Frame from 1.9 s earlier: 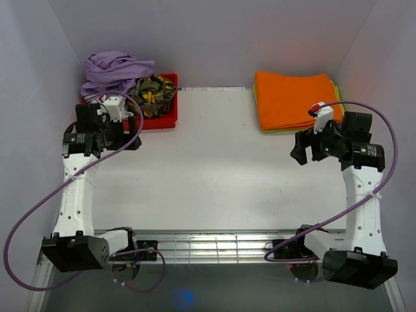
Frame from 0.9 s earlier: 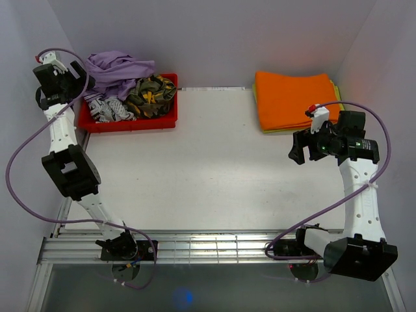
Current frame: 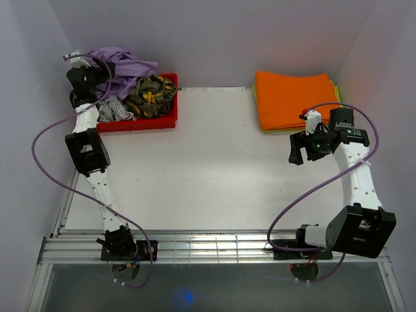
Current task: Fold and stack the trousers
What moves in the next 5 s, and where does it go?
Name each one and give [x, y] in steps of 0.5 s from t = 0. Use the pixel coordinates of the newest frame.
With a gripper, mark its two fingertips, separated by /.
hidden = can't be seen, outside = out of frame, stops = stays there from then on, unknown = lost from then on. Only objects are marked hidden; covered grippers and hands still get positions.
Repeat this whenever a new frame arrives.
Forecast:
purple trousers: [119, 72] [120, 71] [134, 80] [172, 116] [191, 143] [196, 150] [202, 152] [205, 153] [205, 153] [205, 153] [199, 161]
robot's left gripper: [101, 69]/[114, 64] [107, 63]/[107, 63] [113, 32]/[113, 32] [181, 72]/[181, 72] [246, 125]/[246, 125] [250, 119]/[262, 128] [116, 92]/[133, 94] [122, 112]/[136, 117] [155, 115]/[160, 130] [167, 126]/[167, 134] [157, 157]/[157, 157]
robot's right gripper: [289, 160]/[307, 154] [290, 161]/[308, 155] [290, 152]/[307, 144] [287, 149]/[304, 140] [284, 151]/[300, 142] [292, 159]/[309, 148] [274, 174]/[287, 163] [282, 200]/[293, 186] [281, 189]/[291, 174] [267, 177]/[275, 162] [251, 173]/[256, 157]

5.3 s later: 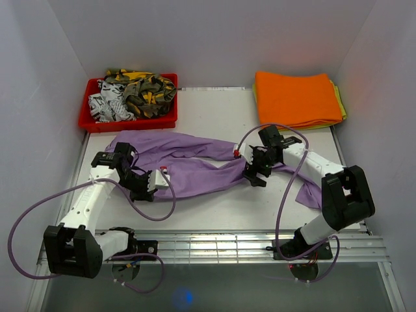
purple trousers: [195, 167] [183, 180] [184, 180] [185, 179] [187, 174] [191, 169] [195, 173] [193, 175] stops
robot's left gripper: [153, 200]/[153, 200] [153, 179]/[155, 185] [142, 174]/[149, 179] [136, 190]/[144, 192] [131, 188]/[136, 187] [128, 185]/[133, 185] [112, 177]/[119, 178] [107, 175]/[114, 176] stops
robot's right gripper: [252, 185]/[255, 168] [263, 180]/[263, 180] [270, 186]/[274, 169] [311, 177]/[324, 161] [325, 179]/[325, 179] [337, 149]/[341, 144] [336, 189]/[343, 176] [334, 189]/[337, 181] [334, 199]/[337, 190] [340, 191]/[340, 191] [346, 196]/[346, 196]

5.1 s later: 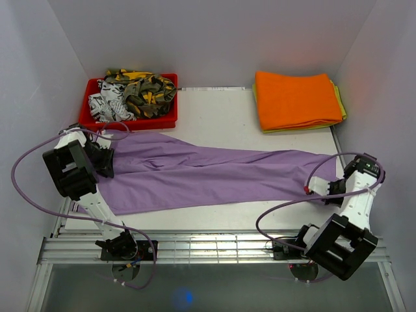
purple trousers: [193, 176] [195, 180] [196, 180] [198, 179] [201, 177] [201, 179] [198, 181] [197, 184] stops
robot's left gripper: [108, 176]/[113, 176] [104, 174]/[112, 175] [117, 169]/[124, 174] [126, 191]/[133, 195] [126, 198]/[131, 200] [125, 201]/[131, 204] [116, 144]/[124, 145] [116, 163]/[117, 163] [105, 168]/[105, 168] [104, 170]/[107, 169] [103, 161]/[110, 160]
robot's right gripper: [341, 207]/[341, 207] [347, 204]/[349, 186] [331, 171]/[339, 161] [316, 177]/[324, 164] [328, 159]/[328, 159] [336, 139]/[336, 139] [328, 162]/[328, 162] [331, 175]/[331, 175] [329, 161]/[329, 161] [333, 190]/[335, 170] [348, 152]/[358, 134]

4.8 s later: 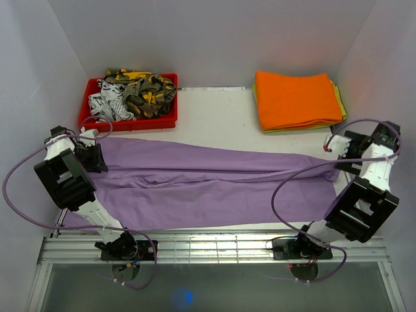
purple trousers: [196, 187] [196, 187] [197, 186] [199, 184] [203, 181] stops
robot's left gripper: [102, 171]/[108, 170] [109, 158]/[115, 158] [110, 160]/[116, 160] [110, 162]/[117, 161] [108, 160]/[115, 159] [109, 159]/[116, 158] [112, 163]/[116, 163] [107, 164]/[110, 163] [130, 147]/[140, 153] [172, 167]/[176, 174] [167, 183]/[167, 183]
robot's right gripper: [351, 169]/[359, 148] [325, 158]/[333, 148] [310, 170]/[318, 160] [316, 153]/[316, 153] [310, 144]/[321, 133] [315, 158]/[320, 153] [318, 175]/[318, 175] [325, 172]/[325, 172] [300, 143]/[306, 133] [261, 146]/[265, 141] [264, 149]/[268, 144]

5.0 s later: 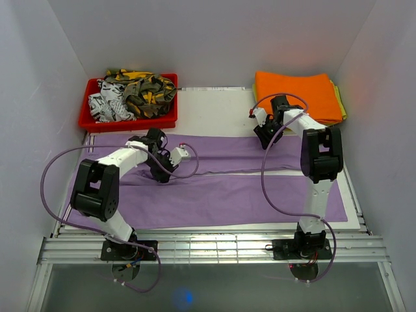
purple trousers: [203, 181] [203, 181] [203, 181] [204, 182] [204, 182] [206, 183] [207, 183] [207, 183] [211, 184] [211, 184] [210, 189]
robot's left gripper: [167, 183]/[167, 183] [167, 173]/[169, 178] [173, 175]/[173, 175] [167, 188]/[167, 188] [174, 165]/[177, 171] [177, 163]/[181, 167] [132, 156]/[142, 158] [121, 193]/[129, 194] [135, 195]/[142, 197] [129, 159]/[136, 160] [113, 171]/[117, 172]
robot's right gripper: [264, 149]/[268, 144] [264, 149]/[268, 144] [264, 149]/[269, 144] [264, 148]/[269, 144] [265, 148]/[273, 141] [281, 177]/[283, 175] [298, 174]/[306, 165] [303, 216]/[309, 209] [318, 208]/[326, 202] [305, 165]/[311, 161] [307, 183]/[311, 178]

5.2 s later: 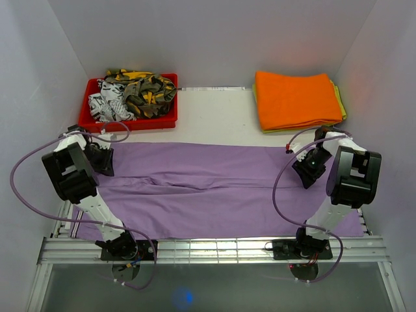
purple trousers: [209, 192] [209, 192] [209, 192] [209, 192] [209, 192] [209, 192] [208, 188] [206, 184] [205, 182] [206, 184] [207, 187]
robot's left gripper: [109, 175]/[113, 176] [98, 146]/[112, 152] [98, 125]/[112, 128] [93, 126]/[101, 128] [96, 137]/[103, 141] [101, 144]/[106, 149] [104, 148]/[107, 151] [104, 145]/[104, 145] [84, 130]/[84, 130] [80, 181]/[80, 181] [100, 204]/[100, 204]
robot's right gripper: [305, 188]/[310, 183] [320, 151]/[329, 141] [314, 151]/[323, 141] [317, 149]/[317, 149] [316, 154]/[316, 154] [316, 154]/[316, 154] [317, 154]/[317, 154] [318, 153]/[318, 153] [333, 140]/[333, 140] [342, 191]/[342, 191] [331, 208]/[331, 208]

